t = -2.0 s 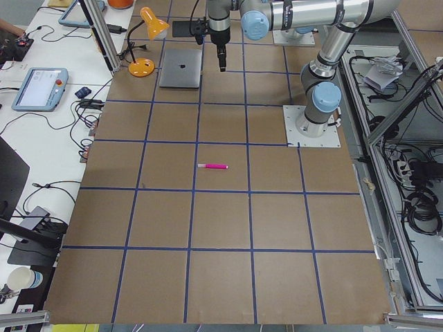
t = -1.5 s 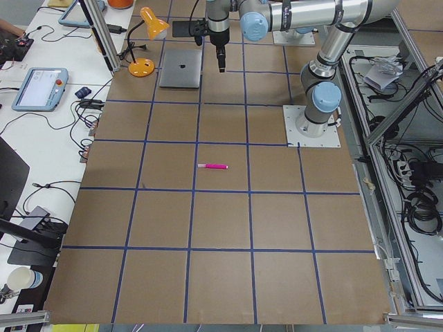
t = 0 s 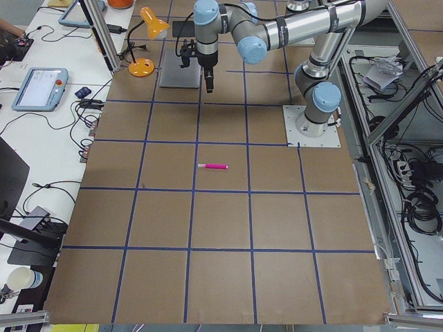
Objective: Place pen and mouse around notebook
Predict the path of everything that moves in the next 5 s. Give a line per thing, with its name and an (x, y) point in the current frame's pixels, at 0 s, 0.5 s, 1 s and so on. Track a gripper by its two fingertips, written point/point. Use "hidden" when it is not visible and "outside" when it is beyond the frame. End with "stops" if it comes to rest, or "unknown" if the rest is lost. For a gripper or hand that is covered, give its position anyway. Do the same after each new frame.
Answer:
pink pen: (213, 166) (213, 166) (213, 166) (213, 166) (213, 166) (213, 166) (213, 166) (213, 167) (211, 162) (208, 151) (207, 128)
white computer mouse: hidden hidden (220, 8) (220, 8) (220, 8) (220, 8) (218, 5) (216, 2) (209, 4) (193, 14) (189, 21)
right gripper: (210, 92)/(210, 86) (211, 126)/(211, 120) (212, 158)/(212, 151) (210, 165)/(210, 157) (208, 173)/(208, 164) (207, 171)/(207, 164) (207, 171)/(207, 164) (207, 170)/(207, 165) (206, 166)/(206, 161) (203, 154)/(203, 149) (204, 131)/(203, 127)
left gripper: outside outside outside outside (220, 10)/(220, 3) (220, 10)/(220, 4) (218, 8)/(218, 3) (216, 6)/(216, 1) (208, 8)/(208, 3) (192, 18)/(192, 12) (188, 24)/(188, 18)

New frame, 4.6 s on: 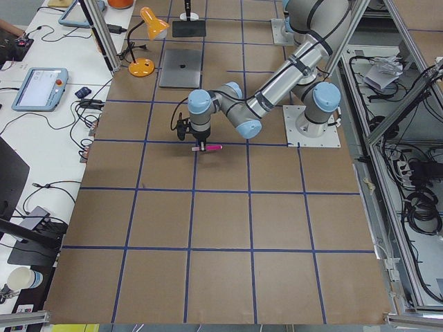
pink pen: (207, 148) (207, 122) (208, 97) (210, 88) (213, 80) (215, 72) stops
white computer mouse: (189, 17) (189, 22) (188, 27) stops
right gripper: (202, 151)/(202, 147) (205, 124)/(203, 121) (207, 99)/(204, 97) (210, 91)/(207, 89) (213, 82)/(210, 81) (216, 74)/(213, 73) (216, 72)/(213, 72) (216, 71)/(213, 70) (218, 68)/(211, 67) (219, 62)/(212, 61) (214, 68)/(208, 66)
left gripper: (188, 20)/(188, 14) (188, 26)/(188, 19) (188, 30)/(188, 24) outside outside outside outside outside outside outside outside

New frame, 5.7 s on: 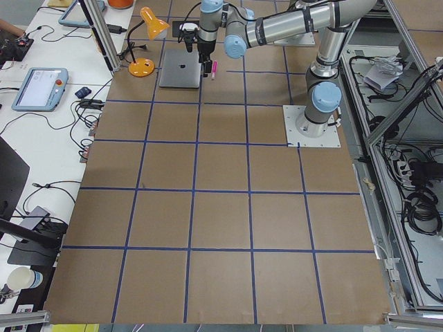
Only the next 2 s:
right gripper: (206, 77)/(204, 72) (210, 79)/(209, 74) (214, 74)/(213, 70) (217, 69)/(217, 64) (219, 66)/(219, 61)

